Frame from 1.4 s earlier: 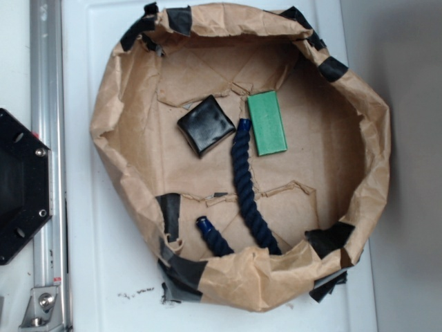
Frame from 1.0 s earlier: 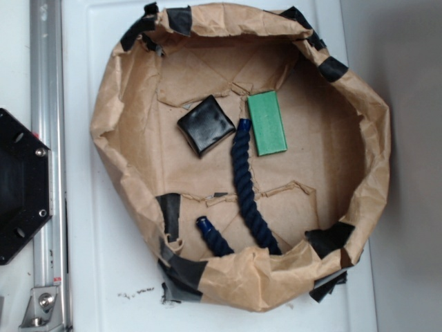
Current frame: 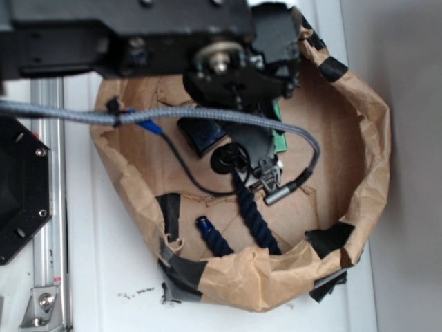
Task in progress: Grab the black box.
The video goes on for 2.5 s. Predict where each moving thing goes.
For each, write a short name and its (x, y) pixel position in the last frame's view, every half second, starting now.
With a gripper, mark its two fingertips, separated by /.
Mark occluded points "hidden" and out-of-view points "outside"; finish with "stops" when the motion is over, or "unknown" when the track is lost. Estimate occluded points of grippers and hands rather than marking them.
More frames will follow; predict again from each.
black robot gripper: (206, 99)/(268, 64) (199, 106)/(254, 76) (198, 108)/(251, 79) (186, 119)/(238, 89) (184, 131)/(233, 102) (193, 135)/(232, 113)

